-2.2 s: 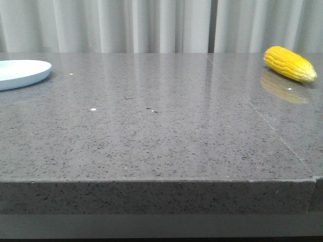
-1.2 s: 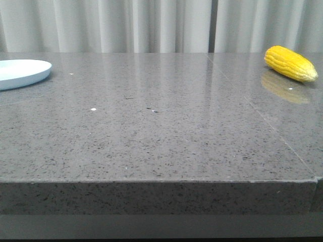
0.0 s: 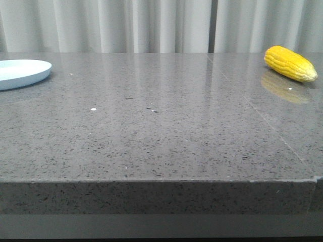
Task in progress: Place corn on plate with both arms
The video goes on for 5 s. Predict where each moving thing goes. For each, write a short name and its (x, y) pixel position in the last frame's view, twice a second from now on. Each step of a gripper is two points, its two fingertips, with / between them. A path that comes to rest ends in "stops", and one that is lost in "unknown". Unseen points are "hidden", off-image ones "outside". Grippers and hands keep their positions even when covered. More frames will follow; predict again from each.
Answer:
light blue plate: (2, 75) (2, 75) (2, 75) (2, 75) (2, 75) (2, 75) (2, 75) (2, 75) (9, 73) (60, 79) (111, 85)
robot's left gripper: outside outside outside outside outside outside outside outside outside (32, 18)/(33, 18) (112, 21)/(112, 21)

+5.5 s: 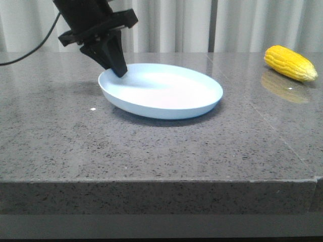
light blue plate: (160, 91) (161, 98) stops
yellow corn cob: (290, 64) (290, 64) (290, 64) (290, 64) (290, 64) (290, 64) (290, 64) (290, 64) (290, 64) (289, 64) (279, 35)
robot's left gripper: (123, 53)/(123, 53) (104, 61)/(124, 59) outside outside outside outside outside outside outside stops
robot's right gripper: outside outside outside outside outside outside outside outside (284, 37)/(320, 35) (270, 67)/(302, 65) (277, 51)/(297, 51)

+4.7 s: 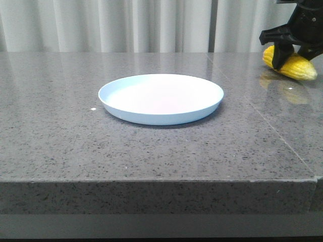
yellow corn cob: (289, 64) (273, 21) (238, 1) (175, 48) (158, 75) (156, 82) stops
robot's right gripper: (276, 66)/(296, 65) (268, 27)/(289, 26) outside (155, 54)/(178, 57) (142, 72)/(173, 76) (167, 30)/(205, 31) outside outside outside outside outside

